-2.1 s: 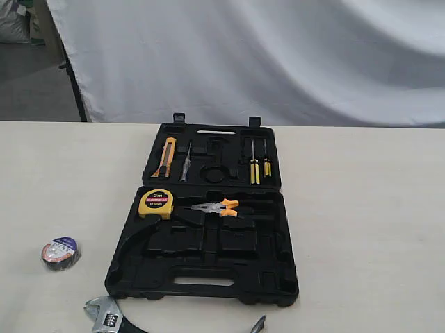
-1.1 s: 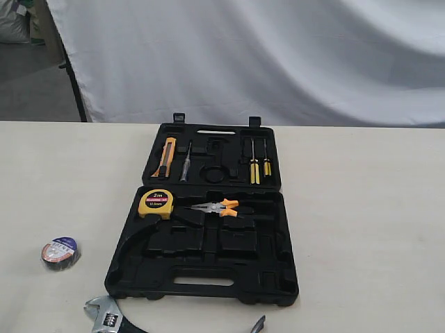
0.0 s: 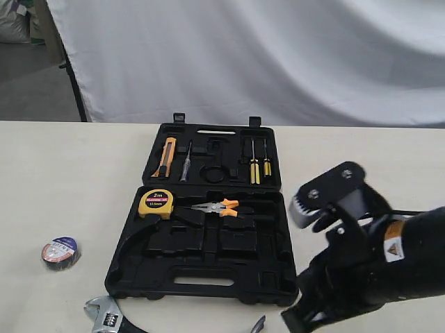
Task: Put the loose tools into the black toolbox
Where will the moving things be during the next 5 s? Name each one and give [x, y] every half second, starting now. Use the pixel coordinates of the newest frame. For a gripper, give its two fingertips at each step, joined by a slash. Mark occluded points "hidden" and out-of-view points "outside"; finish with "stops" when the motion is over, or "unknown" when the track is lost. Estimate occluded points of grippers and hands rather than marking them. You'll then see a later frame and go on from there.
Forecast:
claw hammer with black grip: [259, 326] [259, 326] hidden hidden hidden hidden hidden [323, 316] [238, 239] [203, 239] [199, 242]
robot's right gripper: [307, 282]/[307, 282] outside outside outside/[344, 329] outside outside outside [298, 322]/[299, 306] [219, 244]/[219, 234] [184, 249]/[185, 239] [174, 258]/[175, 249]

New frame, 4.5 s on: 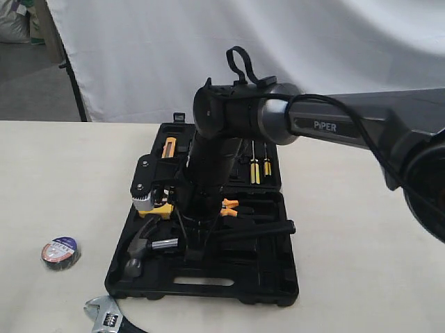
claw hammer with black grip: [203, 239] [199, 242] [195, 245] [191, 254] [191, 255] [191, 257] stops
robot's right gripper: [184, 249]/[185, 239] [174, 258]/[175, 249] [173, 258]/[175, 248] [169, 267]/[176, 234] [192, 219]/[198, 199] [222, 256]/[222, 256] [225, 264]/[225, 264] [225, 264]/[225, 264] [218, 248]/[218, 248] [186, 263]/[186, 263] [183, 243]/[183, 243]

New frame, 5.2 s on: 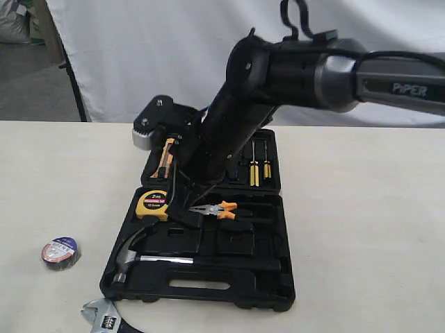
adjustable wrench: [110, 322] [110, 322] [110, 322] [110, 322] [100, 328] [110, 314] [161, 261] [231, 191] [232, 193] [211, 220] [209, 227]
robot's right gripper: [171, 202]/[171, 202] [109, 274]/[109, 274] outside/[141, 314] outside/[141, 330] outside outside/[117, 332] [145, 264]/[153, 246] [243, 185]/[249, 174] [230, 206]/[233, 195] [212, 225]/[214, 212] [206, 234]/[207, 221]

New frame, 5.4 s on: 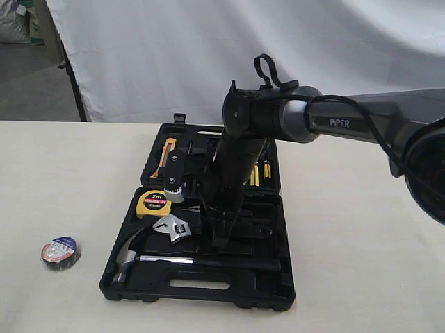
robot's right gripper: [207, 239]/[207, 226] [207, 243]/[208, 230] [207, 243]/[207, 230] [206, 243]/[207, 230] [206, 243]/[208, 230] [207, 244]/[208, 231] [209, 243]/[211, 230] [209, 246]/[210, 232] [207, 253]/[211, 223] [206, 213]/[207, 207] [212, 246]/[212, 245]

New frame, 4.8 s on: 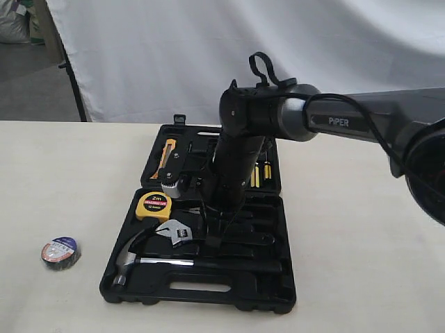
roll of electrical tape: [60, 253] [60, 253] [60, 253] [60, 253] [60, 253] [60, 253] [60, 253] [60, 253] [58, 256] [69, 234] [126, 189]
robot's right gripper: [210, 237]/[211, 237] [211, 227]/[211, 227] [204, 204]/[204, 204] [179, 210]/[180, 210] [145, 246]/[160, 225] [129, 243]/[151, 214] [126, 228]/[149, 200] [102, 212]/[127, 184] [44, 272]/[81, 221] [43, 270]/[64, 239] [140, 157]/[161, 139]

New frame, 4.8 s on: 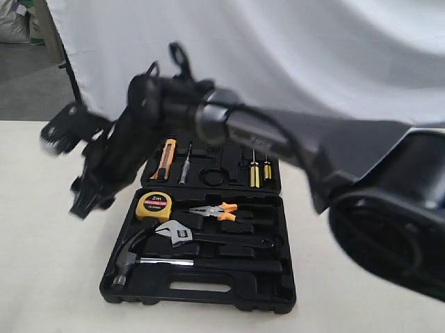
roll of electrical tape: [92, 195] [178, 181] [212, 175] [216, 174] [218, 173] [215, 173] [210, 174] stops
robot's right gripper: [82, 204]/[103, 178] [188, 183]/[207, 168] [199, 175]/[217, 158] [205, 178]/[223, 162] [207, 181]/[226, 166] [207, 180]/[226, 166] [195, 181]/[215, 167] [194, 184]/[217, 168] [195, 153]/[209, 143] [207, 181]/[207, 181] [212, 159]/[212, 159]

